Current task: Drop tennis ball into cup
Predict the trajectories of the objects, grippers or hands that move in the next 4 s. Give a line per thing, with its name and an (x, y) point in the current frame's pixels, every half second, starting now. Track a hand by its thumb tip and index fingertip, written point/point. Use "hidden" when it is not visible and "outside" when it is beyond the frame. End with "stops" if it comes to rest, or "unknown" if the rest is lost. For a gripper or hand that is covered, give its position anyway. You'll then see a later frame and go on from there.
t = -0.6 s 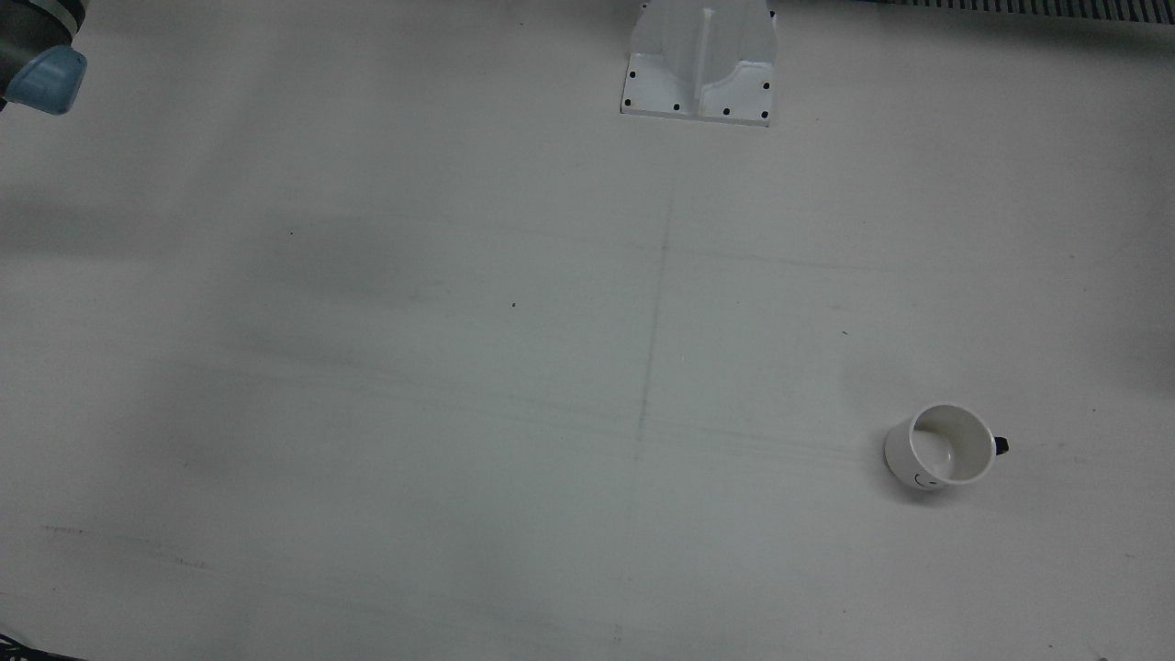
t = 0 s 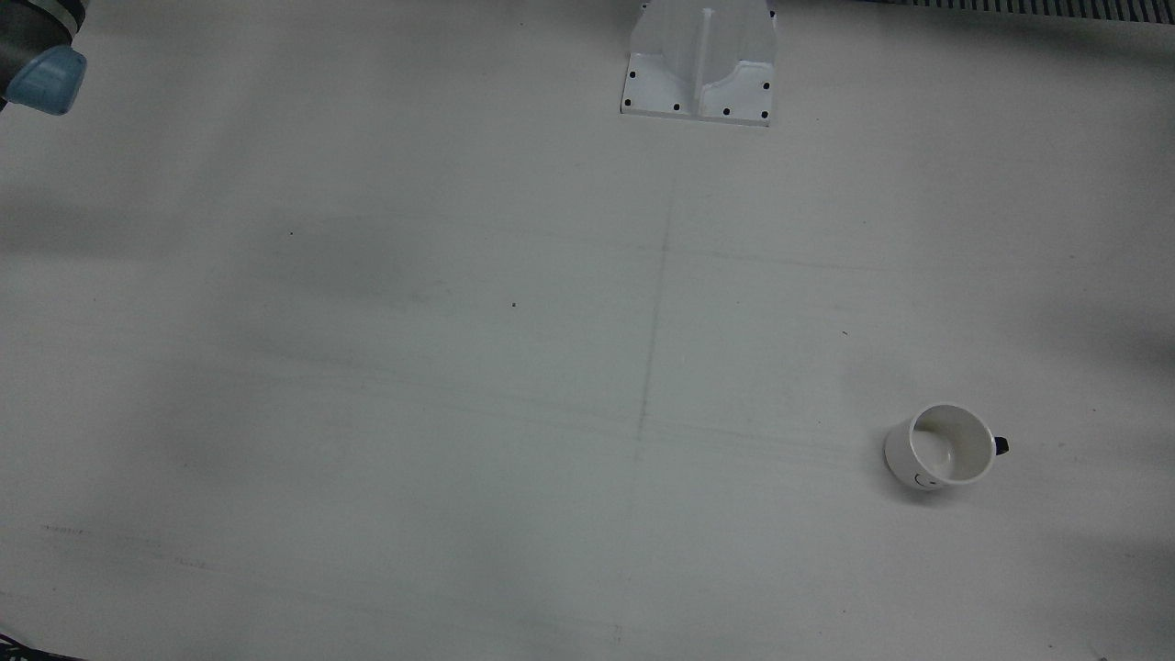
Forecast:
yellow tennis ball: hidden hidden (1171, 411) (1132, 406) (1092, 401) (1052, 397) (1042, 398) (1014, 411) (950, 450)
white five-fingered robot hand: outside outside (1133, 385)/(1099, 428) (1090, 381)/(1052, 435) (1048, 377)/(1005, 441) (1006, 373)/(958, 448) (997, 368)/(950, 465) (993, 365)/(950, 484) (997, 365)/(969, 512)

